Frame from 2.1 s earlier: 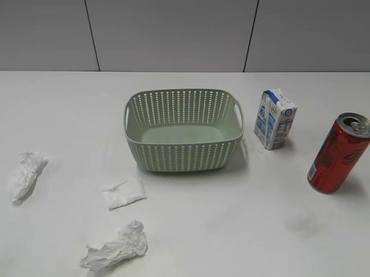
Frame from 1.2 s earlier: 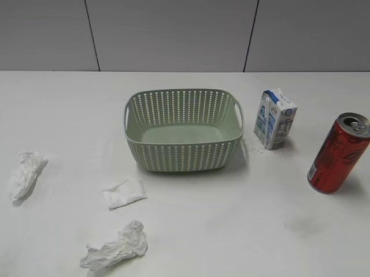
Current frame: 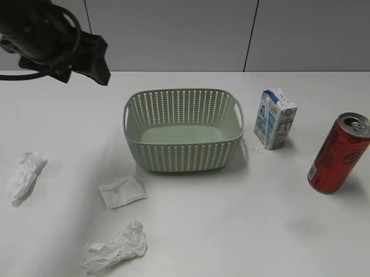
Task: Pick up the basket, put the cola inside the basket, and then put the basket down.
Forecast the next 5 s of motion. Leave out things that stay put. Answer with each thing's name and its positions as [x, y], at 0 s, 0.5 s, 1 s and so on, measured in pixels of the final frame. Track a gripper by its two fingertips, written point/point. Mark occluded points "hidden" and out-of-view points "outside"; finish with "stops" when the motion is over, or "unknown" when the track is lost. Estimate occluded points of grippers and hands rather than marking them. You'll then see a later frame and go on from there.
green perforated plastic basket: [184, 130] [184, 130] [184, 130] [184, 130] [178, 119] [169, 116] [157, 137] [146, 157] [142, 163] stops
red cola can: [339, 153] [339, 153] [339, 153] [339, 153] [339, 153] [339, 153] [339, 153] [339, 153] [339, 153] [339, 153] [341, 136]
robot's left gripper: [72, 80]/[105, 84] [114, 111]/[142, 111] [116, 132]/[140, 130] [128, 137]/[139, 135] [131, 129]/[131, 129] [106, 109]/[106, 109] [76, 167]/[76, 167] [88, 165]/[88, 165] [85, 168]/[85, 168] stops
robot's right gripper: outside outside outside outside outside outside outside outside [355, 112]/outside [332, 131]/[369, 132] [336, 140]/[366, 142]

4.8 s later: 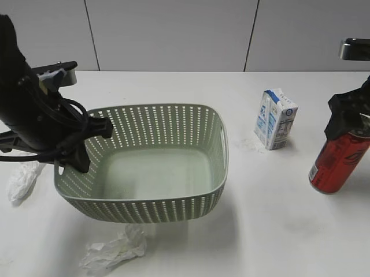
green perforated plastic basket: [142, 163] [142, 163] [142, 163] [141, 166] [140, 168] [140, 169] [139, 170] [141, 166] [143, 159] [147, 155] [153, 153]
red cola can: [341, 153] [341, 118] [227, 43] [209, 87] [190, 130] [186, 140] [186, 141] [186, 137] [187, 131] [187, 133] [184, 142]
robot's left gripper: [85, 168]/[85, 168] [85, 168]/[85, 168] [85, 168]/[85, 168] [82, 171]/[82, 171] [83, 171]/[83, 171] [83, 173]/[83, 173] [82, 175]/[82, 175] [83, 173]/[83, 173] [84, 167]/[84, 167] [93, 153]/[93, 153] [110, 147]/[110, 147]
robot's right gripper: [333, 138]/[366, 139] [335, 102]/[366, 101] [216, 12]/[250, 5] [166, 126]/[193, 112] [158, 109]/[193, 94] [191, 13]/outside outside outside outside stops

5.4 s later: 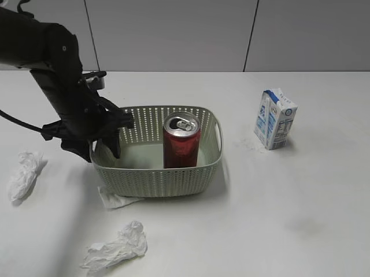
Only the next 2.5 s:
robot's left gripper: [95, 159]/[118, 157] [55, 101]/[92, 101] outside outside outside outside

